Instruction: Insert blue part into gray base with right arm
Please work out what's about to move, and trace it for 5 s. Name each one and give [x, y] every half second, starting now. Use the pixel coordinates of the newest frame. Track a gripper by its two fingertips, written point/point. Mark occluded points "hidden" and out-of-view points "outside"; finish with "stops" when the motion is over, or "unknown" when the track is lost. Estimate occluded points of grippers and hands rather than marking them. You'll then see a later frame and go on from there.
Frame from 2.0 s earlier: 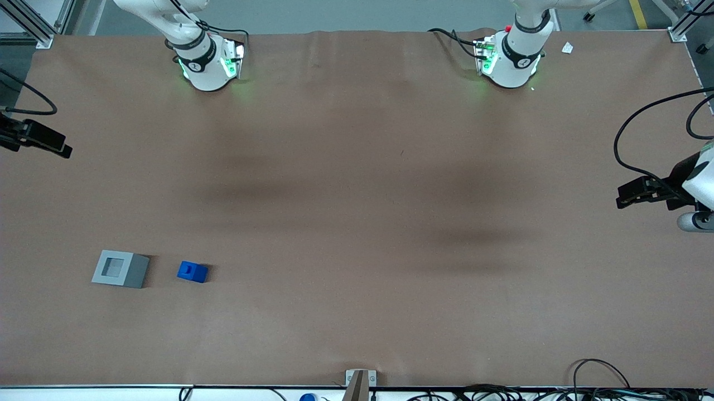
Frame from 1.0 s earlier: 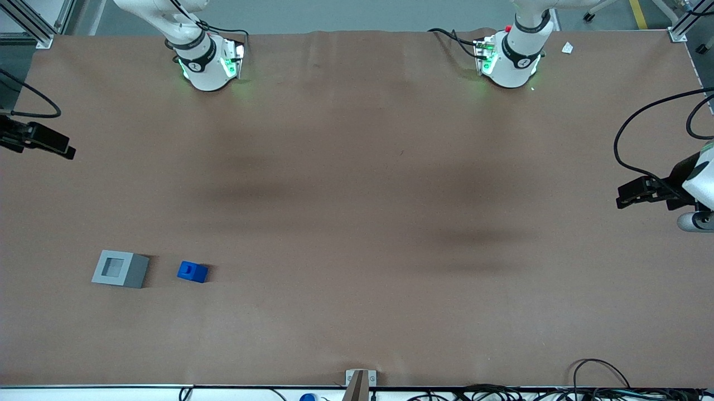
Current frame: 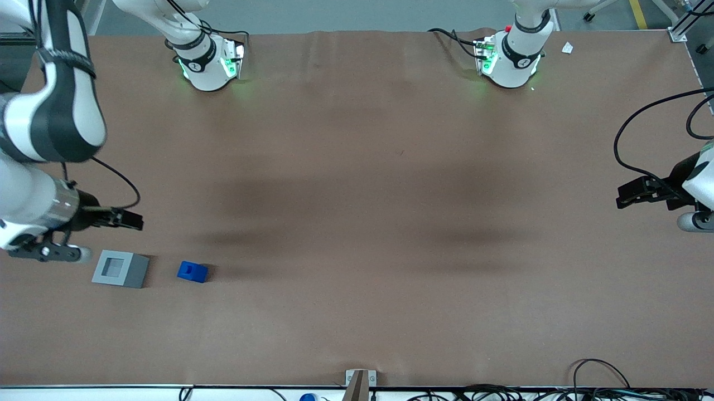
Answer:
gripper: [101, 222]/[140, 224] [149, 248]/[183, 252] [159, 262]/[192, 265] [166, 261]/[197, 265] [172, 263]/[203, 267] [173, 262]/[203, 266] [176, 262]/[202, 266] [177, 263]/[201, 266] stops

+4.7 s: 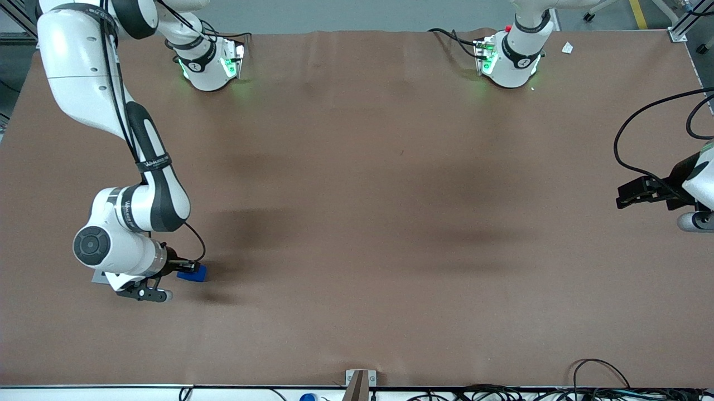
blue part: [193, 272] [192, 273] [175, 267] [142, 259] [118, 255] [106, 256] [105, 262] [105, 264] stops
gripper: [180, 264]/[196, 266] [180, 264]/[196, 267] [165, 259]/[180, 262] [125, 251]/[142, 254] [95, 247]/[111, 248] [87, 247]/[104, 248] [86, 256]/[104, 257] [87, 256]/[104, 257] [89, 255]/[106, 257] stops

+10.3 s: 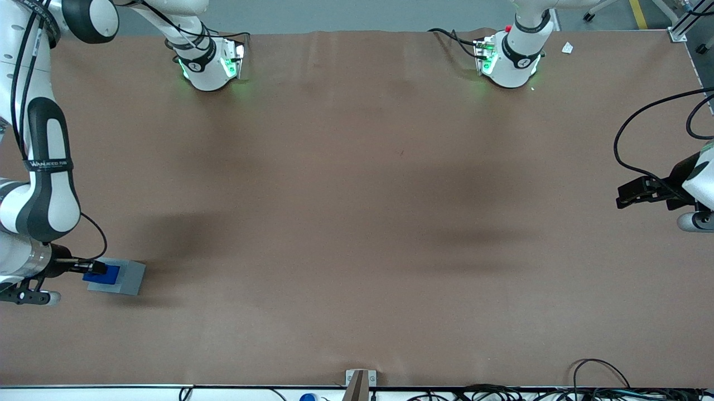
gripper: [88, 268]/[105, 269] [88, 268]/[105, 269] [88, 268]/[105, 269] [88, 268]/[105, 269] [88, 268]/[105, 269] [88, 268]/[105, 269] [88, 268]/[105, 269] [97, 271]/[116, 272] [91, 270]/[120, 272] [87, 272]/[118, 274] [63, 278]/[98, 280]

